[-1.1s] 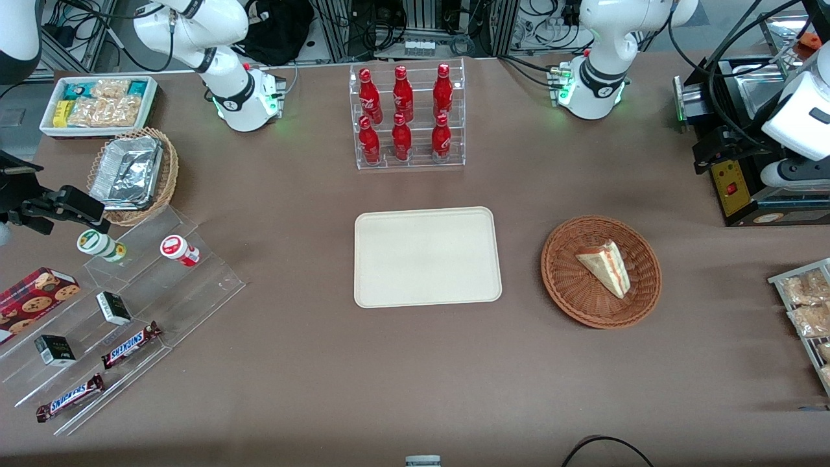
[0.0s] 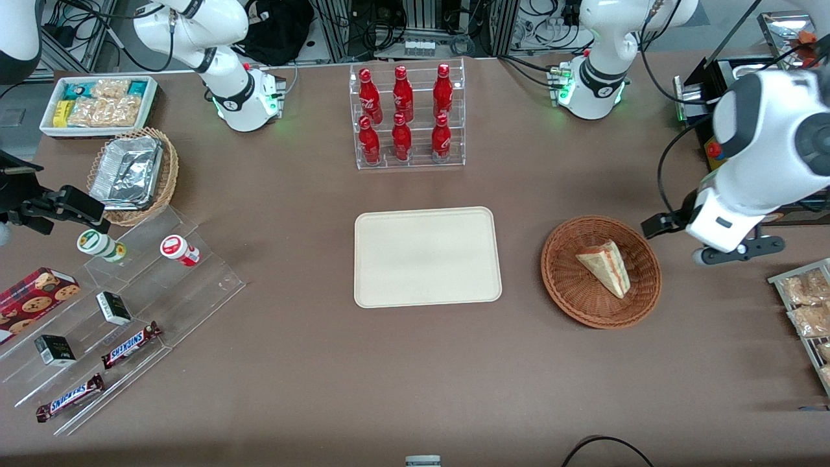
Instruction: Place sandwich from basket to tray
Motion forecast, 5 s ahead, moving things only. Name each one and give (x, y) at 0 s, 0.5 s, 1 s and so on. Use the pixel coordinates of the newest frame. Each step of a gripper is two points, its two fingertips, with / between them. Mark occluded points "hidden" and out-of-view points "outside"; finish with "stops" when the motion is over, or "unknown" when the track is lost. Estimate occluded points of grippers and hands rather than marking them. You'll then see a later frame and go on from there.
triangular sandwich: (606, 267) (606, 267) (606, 267) (606, 267) (606, 269) (606, 274) (583, 277) (499, 273) (446, 269) (430, 261) (423, 256)
gripper: (650, 234)/(694, 225) (633, 254)/(662, 229) (597, 255)/(622, 231) (592, 258)/(615, 234) (592, 259)/(607, 243) (607, 259)/(611, 255) (572, 253)/(575, 250) (485, 242)/(489, 240) (442, 243)/(446, 242) (429, 236)/(433, 236) (415, 235)/(431, 234)

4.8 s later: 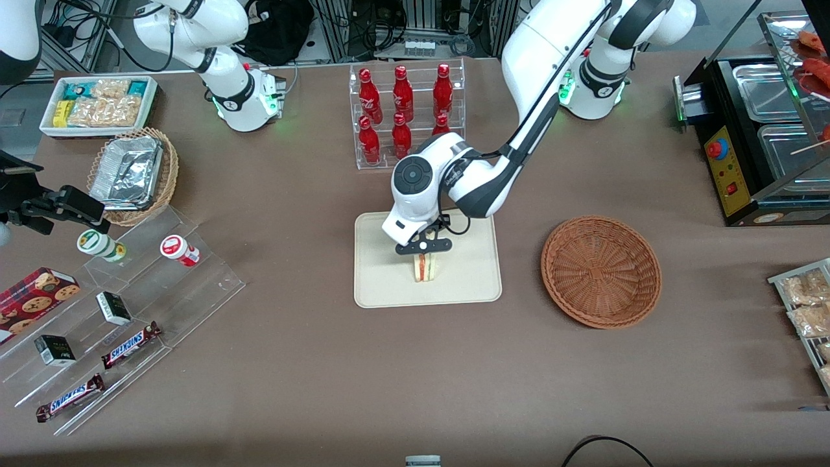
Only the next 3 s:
gripper: (421, 234)/(427, 233) (411, 234)/(441, 230) (497, 211)/(540, 197) (596, 199)/(644, 189) (649, 187)/(698, 181) (690, 193)/(741, 185) (684, 196)/(736, 191)

